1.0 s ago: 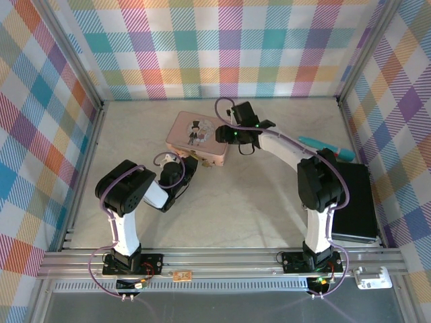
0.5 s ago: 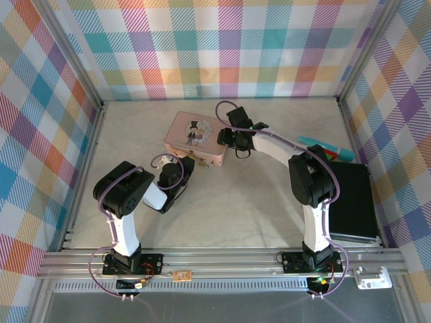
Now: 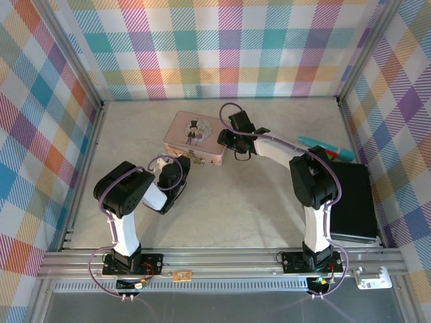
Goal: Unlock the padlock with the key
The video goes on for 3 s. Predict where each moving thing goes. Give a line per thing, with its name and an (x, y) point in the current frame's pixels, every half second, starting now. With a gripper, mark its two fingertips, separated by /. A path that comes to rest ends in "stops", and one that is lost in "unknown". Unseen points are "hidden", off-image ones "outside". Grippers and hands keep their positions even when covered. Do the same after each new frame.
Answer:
brass padlock with key: (195, 159) (188, 159) (196, 164) (218, 185) (222, 191) (226, 197) (229, 201)
robot's left gripper: (186, 156)/(186, 156) (177, 155)/(177, 155) (184, 155)/(184, 154) (218, 182)/(218, 182) (223, 191)/(235, 189) (179, 155)/(202, 151) (126, 169)/(150, 162)
robot's right gripper: (223, 140)/(234, 144) (225, 138)/(235, 143) (227, 137)/(247, 140) (249, 154)/(272, 156) (263, 153)/(285, 157) (280, 151)/(303, 151) (284, 155)/(306, 155)

